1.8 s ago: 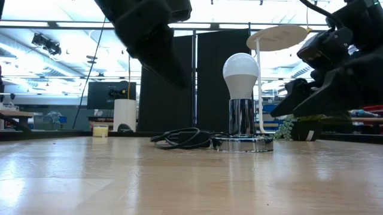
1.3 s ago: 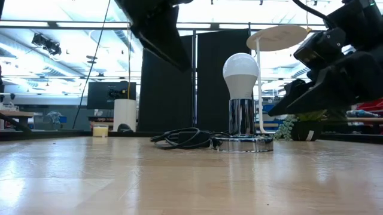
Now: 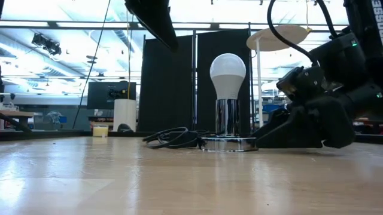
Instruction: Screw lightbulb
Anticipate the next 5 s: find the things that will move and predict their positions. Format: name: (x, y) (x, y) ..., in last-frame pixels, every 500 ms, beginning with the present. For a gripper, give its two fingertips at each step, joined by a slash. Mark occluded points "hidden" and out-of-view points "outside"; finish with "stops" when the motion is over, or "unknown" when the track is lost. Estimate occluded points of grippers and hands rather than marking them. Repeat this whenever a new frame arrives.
white lightbulb: (227, 76) (227, 76) (226, 76) (225, 77) (223, 77) (211, 77) (201, 76) stops
chrome lamp base with socket: (229, 128) (229, 128) (227, 128) (225, 128) (224, 128) (211, 128) (200, 128) stops
black coiled power cord: (174, 138) (174, 138) (173, 138) (172, 138) (171, 138) (159, 138) (148, 137) stops
robot's left gripper: (178, 53)/(180, 50) (177, 55)/(179, 52) (188, 48)/(191, 44) (188, 45)/(190, 42) (187, 43)/(186, 39) (200, 55)/(199, 52) (200, 64)/(196, 60) (205, 74)/(196, 72) (205, 80)/(195, 78) (207, 86)/(201, 85) (199, 87)/(208, 81)
robot's right gripper: (255, 143)/(247, 139) (245, 118)/(238, 120) (225, 118)/(223, 118) (225, 121)/(223, 120) (225, 125)/(222, 124) (213, 126)/(210, 125) (204, 129)/(201, 128) stops

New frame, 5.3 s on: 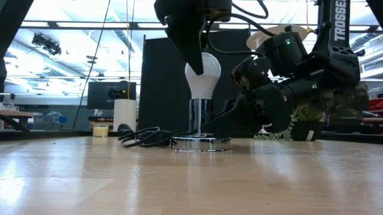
robot's left gripper: (204, 82)/(203, 76) (205, 88)/(198, 85) (204, 90)/(204, 86) (201, 91)/(212, 82) (210, 89)/(230, 75) (208, 89)/(219, 81) (206, 84)/(214, 81) (207, 66)/(213, 61) (195, 67)/(197, 64) (203, 75)/(200, 72) (206, 88)/(205, 88)

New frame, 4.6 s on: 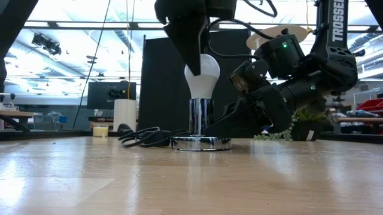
black coiled power cord: (148, 137) (148, 137) (148, 137) (148, 137) (148, 137) (148, 137) (152, 137) (156, 137) (185, 136) (209, 136) (209, 136)
robot's left gripper: (203, 79)/(200, 78) (206, 90)/(205, 91) (207, 91)/(207, 91) (208, 86)/(207, 84) (206, 81)/(204, 78) (201, 73)/(200, 67) (189, 40)/(190, 26) (200, 11)/outside outside outside (297, 4)/outside
robot's right gripper: (208, 136)/(204, 136) (208, 136)/(204, 136) (208, 136)/(204, 136) (210, 137)/(206, 138) (210, 136)/(206, 137) (210, 136)/(206, 137) (215, 136)/(210, 137) (220, 134)/(212, 136) (235, 120)/(225, 123) (262, 101)/(247, 109) (277, 95)/(260, 105)

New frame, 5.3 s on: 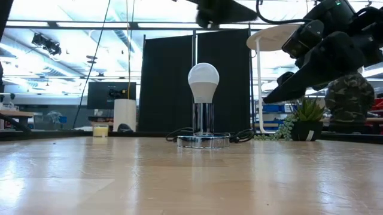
white lightbulb: (203, 82) (203, 82) (203, 82) (204, 83) (207, 84) (210, 84) (211, 85) stops
chrome lamp base with socket: (203, 128) (203, 128) (203, 128) (204, 128) (207, 128) (210, 128) (212, 128) stops
robot's left gripper: (259, 17)/outside (203, 60)/(218, 42) (182, 70)/(199, 60) (179, 111)/(200, 108) (191, 122)/(211, 122) (199, 124)/(208, 125) (202, 131)/(211, 133) (203, 126)/(213, 127) (203, 118)/(217, 119) stops
robot's right gripper: (279, 89)/(264, 100) (285, 86)/(276, 93) (272, 54)/(264, 65) (250, 57)/(242, 67) (238, 62)/(229, 71) (232, 58)/(225, 70) (233, 61)/(229, 73) (232, 60)/(228, 73) (240, 62)/(235, 74) (240, 60)/(234, 72) (244, 64)/(239, 75)

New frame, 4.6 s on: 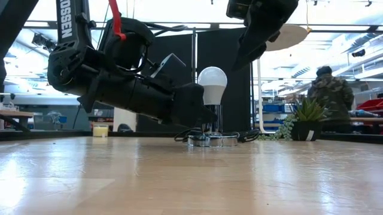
robot's left gripper: (204, 117)/(217, 118) (203, 117)/(218, 117) (205, 118)/(221, 118) (205, 118)/(220, 118) (202, 117)/(218, 117) (208, 113)/(225, 112) (209, 113)/(226, 111) (210, 112)/(227, 109) (211, 113)/(225, 111) (211, 115)/(223, 114) (210, 115)/(221, 115)
robot's right gripper: (237, 58)/(232, 71) (246, 61)/(242, 73) (268, 66)/(256, 78) (264, 68)/(251, 79) (260, 67)/(254, 72) (268, 66)/(260, 71) (255, 58)/(245, 65) (237, 47)/(227, 57) (227, 48)/(219, 59) (223, 46)/(215, 57) (226, 48)/(224, 59)

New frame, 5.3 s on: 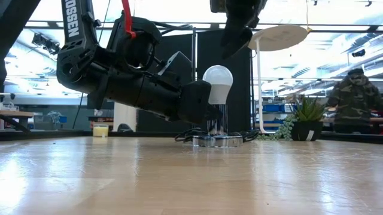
white lightbulb: (218, 84) (218, 84) (218, 84) (218, 84) (218, 84) (218, 84) (219, 84) (222, 83) (225, 83) (228, 84) (230, 84)
chrome lamp base with socket: (217, 128) (217, 128) (217, 128) (217, 128) (217, 128) (217, 128) (218, 128) (221, 128) (225, 128) (229, 128) (232, 128)
black coiled power cord: (217, 136) (217, 136) (217, 136) (217, 136) (217, 136) (217, 136) (217, 136) (214, 136) (206, 136) (197, 136) (190, 136)
robot's left gripper: (211, 115)/(222, 116) (211, 116)/(222, 116) (211, 116)/(222, 116) (211, 117)/(221, 118) (210, 119)/(221, 120) (210, 119)/(221, 120) (210, 121)/(220, 122) (211, 119)/(222, 120) (217, 116)/(230, 116) (222, 117)/(235, 116) (223, 118)/(236, 117)
robot's right gripper: (222, 45)/(223, 59) (218, 56)/(217, 66) (209, 62)/(211, 70) (223, 62)/(218, 68) (218, 63)/(217, 71) (210, 85)/(210, 90) (213, 98)/(213, 101) (216, 95)/(209, 99) (216, 94)/(208, 98) (233, 100)/(213, 99) (237, 104)/(214, 100)

